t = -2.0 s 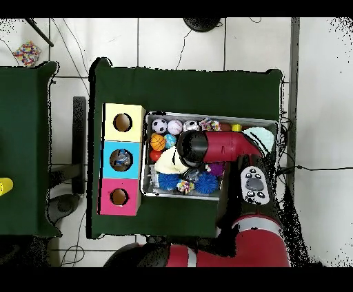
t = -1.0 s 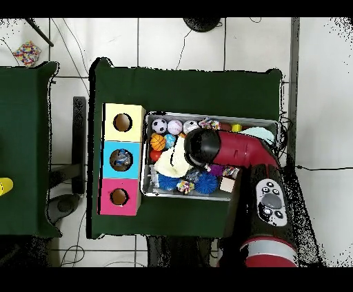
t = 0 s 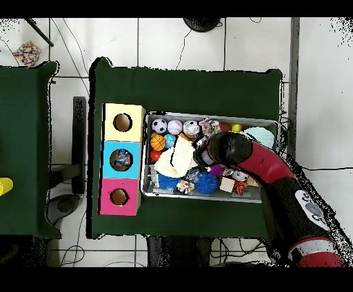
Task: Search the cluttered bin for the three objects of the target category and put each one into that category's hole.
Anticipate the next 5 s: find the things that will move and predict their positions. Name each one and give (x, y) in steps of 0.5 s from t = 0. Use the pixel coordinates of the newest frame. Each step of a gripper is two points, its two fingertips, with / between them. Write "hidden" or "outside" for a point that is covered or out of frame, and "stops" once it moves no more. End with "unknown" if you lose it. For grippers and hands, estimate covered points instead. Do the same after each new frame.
cream knitted cloth: (174, 158) (172, 159) (169, 159) (167, 159) (161, 162) (159, 166) stops
gripper: (197, 148)/(203, 156) (185, 150)/(191, 159) (179, 150)/(184, 157) (179, 153)/(179, 153) (169, 160)/(169, 160) (165, 154)/(170, 163) (165, 155)/(170, 163) (165, 158)/(173, 164) (172, 158)/(181, 164) (182, 159)/(190, 166) (185, 161)/(194, 168)

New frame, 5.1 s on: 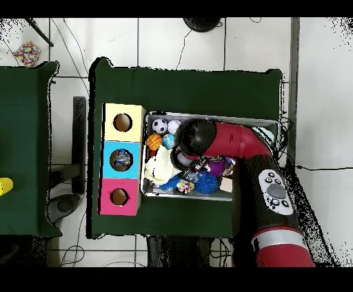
gripper: (184, 161)/(193, 167) (181, 160)/(191, 166) (180, 162)/(190, 167) (183, 159)/(192, 164) (186, 162)/(195, 168) (190, 165)/(199, 170) (192, 165)/(201, 170) (188, 163)/(197, 168) (184, 168)/(192, 174) (183, 171)/(191, 176) (186, 173)/(194, 178)

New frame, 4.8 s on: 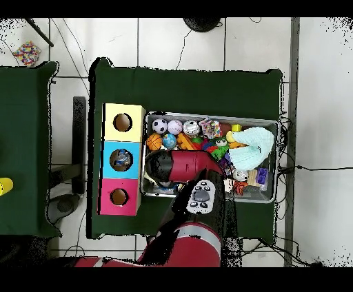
gripper: (184, 172)/(192, 177) (187, 173)/(195, 178) (189, 173)/(197, 178) (189, 172)/(198, 178) (189, 172)/(198, 178) (189, 173)/(198, 178) (191, 174)/(199, 180) (193, 176)/(201, 182) (193, 180)/(201, 186) (191, 181)/(199, 187) (190, 181)/(198, 187)

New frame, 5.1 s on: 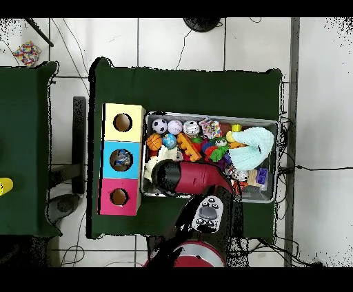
gripper: (190, 180)/(198, 186) (190, 172)/(198, 178) (189, 172)/(197, 179) (192, 175)/(200, 181) (193, 177)/(201, 184) (193, 180)/(201, 186) (193, 182)/(200, 188) (193, 181)/(200, 187) (197, 185)/(197, 185) stops

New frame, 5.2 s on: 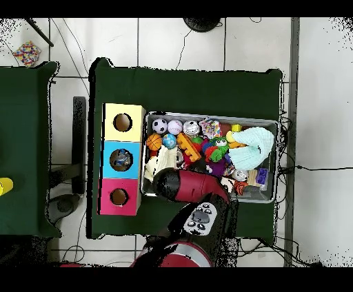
crushed clear plastic bottle: hidden hidden hidden (186, 171) (177, 169) (154, 166) (135, 164) (126, 166) (125, 169) (130, 167) (135, 159)
gripper: (199, 184)/(199, 184) (203, 178)/(203, 178) (200, 176)/(200, 176) (191, 179)/(191, 179) (179, 180)/(179, 180) (153, 177)/(153, 177) (132, 174)/(132, 174) (126, 181)/(126, 181) (124, 183)/(124, 183) (131, 177)/(131, 177) (138, 169)/(138, 169)

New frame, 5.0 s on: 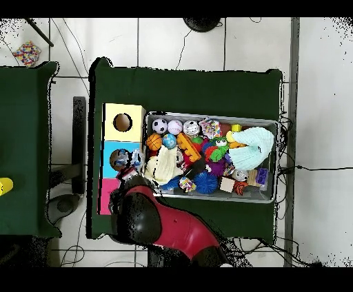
crushed clear plastic bottle: (135, 159) (136, 157) (133, 155) (127, 157) (122, 160) (118, 163) (116, 164) (114, 164) (117, 163) (121, 160) (121, 160)
gripper: (138, 169)/(138, 169) (140, 166)/(140, 166) (136, 166)/(136, 166) (130, 165)/(130, 165) (123, 171)/(123, 171) (120, 174)/(120, 174) (118, 174)/(118, 174) (117, 175)/(117, 175) (116, 175)/(118, 177) (115, 174)/(124, 180) (119, 173)/(128, 180)

